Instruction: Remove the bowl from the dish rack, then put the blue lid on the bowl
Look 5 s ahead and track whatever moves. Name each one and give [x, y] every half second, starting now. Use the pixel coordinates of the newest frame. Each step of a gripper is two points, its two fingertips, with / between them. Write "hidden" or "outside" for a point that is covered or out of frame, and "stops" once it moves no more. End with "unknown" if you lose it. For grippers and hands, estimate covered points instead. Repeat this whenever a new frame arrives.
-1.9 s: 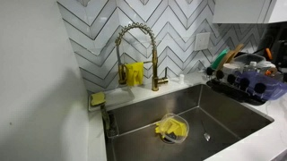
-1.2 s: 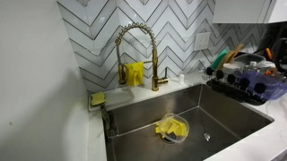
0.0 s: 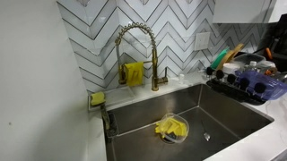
clear plastic bowl: [249, 62] [249, 62] [249, 62] [249, 62] [249, 62] [259, 49] hidden hidden hidden hidden hidden
black robot gripper: [274, 53]/[285, 56] [265, 55]/[279, 61] [252, 55]/[272, 63] [251, 58]/[269, 63] [260, 62]/[264, 62] [273, 48]/[276, 49] outside outside outside outside outside

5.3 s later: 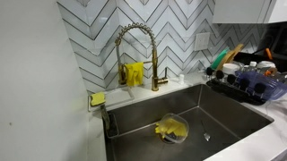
blue translucent lid: [264, 84] [264, 84] [264, 84] [264, 84] [264, 84] [264, 84] [264, 84] [265, 83] [266, 81] [277, 76] hidden

